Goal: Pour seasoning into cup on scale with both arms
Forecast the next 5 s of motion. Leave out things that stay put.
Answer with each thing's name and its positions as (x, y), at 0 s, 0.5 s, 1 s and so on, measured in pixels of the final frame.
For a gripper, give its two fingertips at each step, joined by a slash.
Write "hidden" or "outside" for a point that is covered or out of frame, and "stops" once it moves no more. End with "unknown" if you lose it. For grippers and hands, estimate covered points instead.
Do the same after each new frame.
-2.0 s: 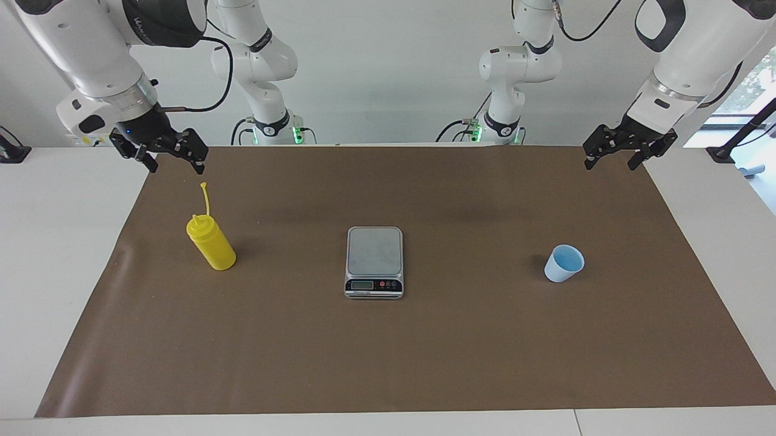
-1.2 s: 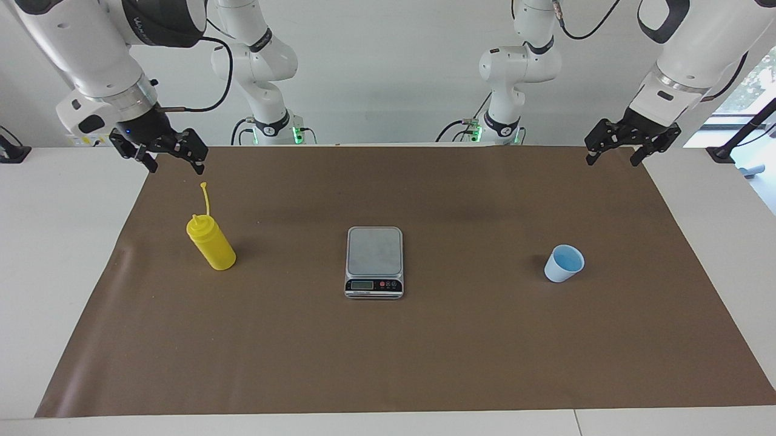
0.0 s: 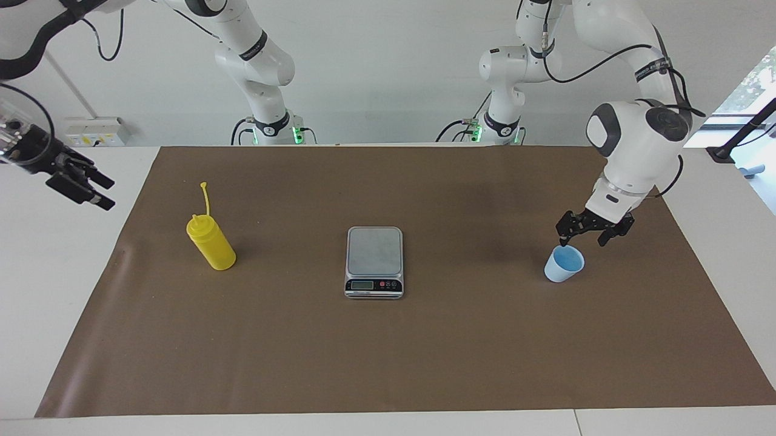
yellow squeeze bottle: (211, 241) (211, 241) (211, 241) (211, 241) (211, 241) (211, 241) (211, 241) (211, 241) (215, 244) (235, 251) (289, 255)
light blue cup: (564, 263) (564, 263) (564, 263) (523, 251) (434, 235) (389, 241) (377, 244) stops
robot's left gripper: (565, 243)/(600, 243) (567, 261)/(598, 259) (573, 265)/(582, 264) (536, 253)/(537, 253) (437, 233)/(438, 233) (393, 244)/(394, 244) (385, 243)/(389, 242) (384, 235)/(416, 229) (465, 220)/(500, 215) (540, 216)/(576, 211) (569, 194)/(608, 189)
robot's right gripper: (110, 187)/(111, 206) (113, 212)/(95, 238) (136, 223)/(118, 253) (165, 233)/(150, 263) (194, 234)/(181, 263) (214, 240)/(202, 269) (220, 237)/(209, 266) (226, 234)/(214, 262) (233, 245)/(225, 263) (248, 256)/(242, 276) (287, 262)/(288, 281)

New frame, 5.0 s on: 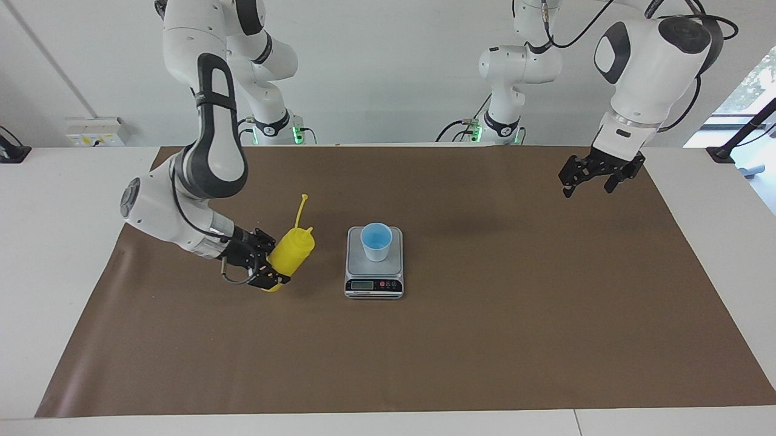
yellow squeeze bottle: (290, 256) (313, 257) (319, 261) (324, 263) (323, 268) (327, 269) (327, 268) (324, 268) (296, 263) (212, 259) (181, 254)
robot's left gripper: (570, 194)/(608, 189) (594, 170)/(634, 168) stops
robot's right gripper: (287, 262)/(289, 281) (305, 263)/(313, 280) (298, 268)/(310, 285) (310, 267)/(324, 283) (309, 274)/(322, 291) (313, 270)/(328, 287) (310, 272)/(325, 288) (310, 269)/(324, 286) (296, 270)/(303, 290) (221, 264)/(212, 288) (203, 257)/(189, 279)

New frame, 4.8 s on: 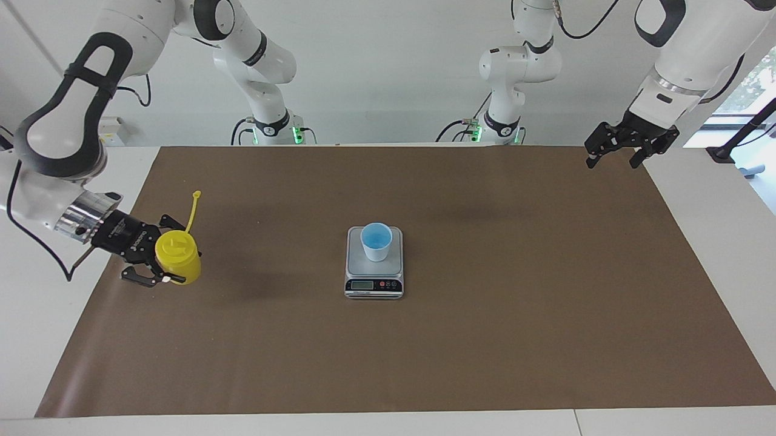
yellow squeeze bottle: (178, 256) (186, 252) (202, 246) (207, 245) stops
robot's right gripper: (201, 257)/(186, 281) (211, 254)/(197, 275) (228, 246)/(215, 266) (230, 247)/(218, 266) (230, 247)/(217, 266) (231, 247)/(219, 265) (231, 247)/(219, 265) (231, 241)/(212, 269) (217, 232)/(203, 259) (195, 201)/(184, 227) (175, 169)/(168, 194)

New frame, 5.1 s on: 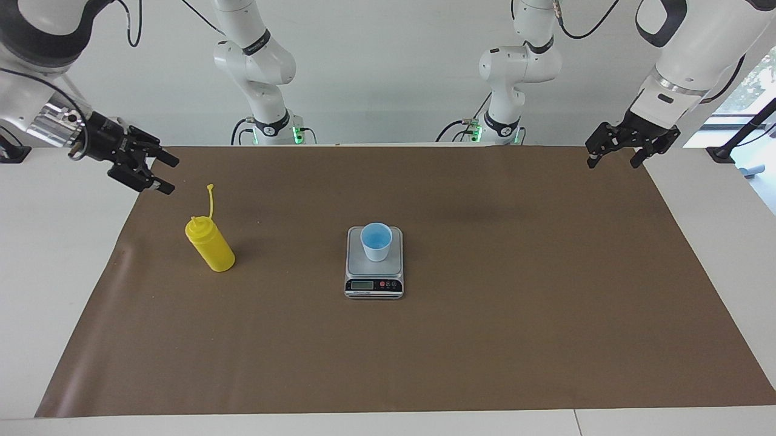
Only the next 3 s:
robot's right gripper: (177, 164)/(173, 189) (186, 152)/(192, 173) (159, 164)/(195, 172) (166, 168)/(208, 173) (160, 173)/(200, 179) (158, 172)/(199, 178) (158, 169)/(202, 170)

